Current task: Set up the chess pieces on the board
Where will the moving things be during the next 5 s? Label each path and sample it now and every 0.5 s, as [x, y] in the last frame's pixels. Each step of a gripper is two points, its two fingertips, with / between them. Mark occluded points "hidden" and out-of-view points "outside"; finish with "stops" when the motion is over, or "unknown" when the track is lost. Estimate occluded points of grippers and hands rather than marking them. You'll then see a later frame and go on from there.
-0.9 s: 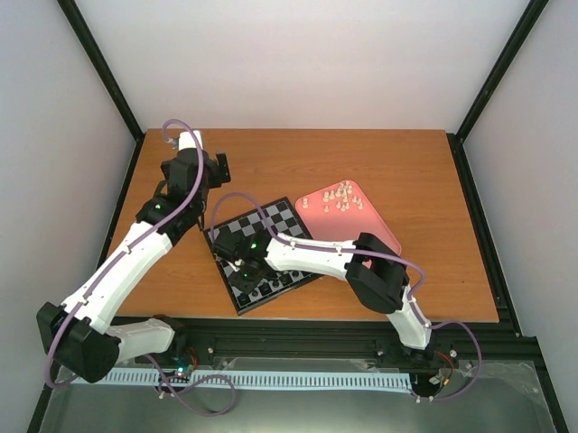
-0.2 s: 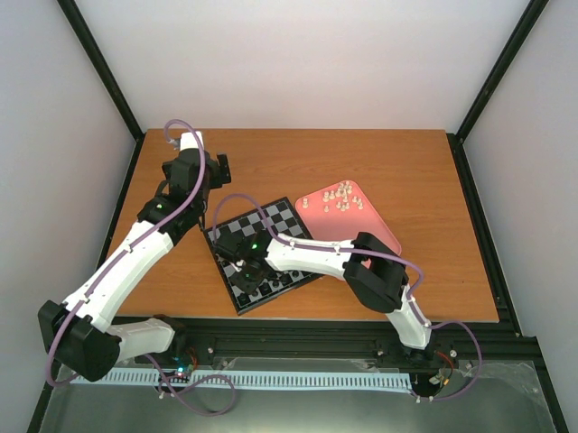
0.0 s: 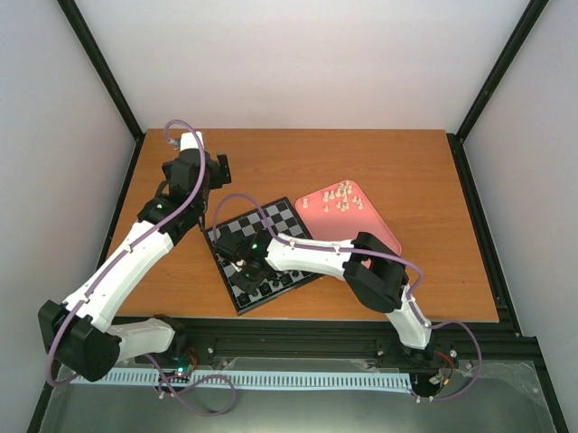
right gripper: [254, 279]/[259, 275] [253, 279]/[260, 274] [253, 278]/[260, 272] [277, 253]/[284, 248] [316, 243]/[324, 238] [327, 242]/[335, 238] [329, 242]/[336, 238] [330, 239]/[334, 236] [298, 249]/[302, 246] [258, 268]/[262, 265] [249, 280]/[253, 277]

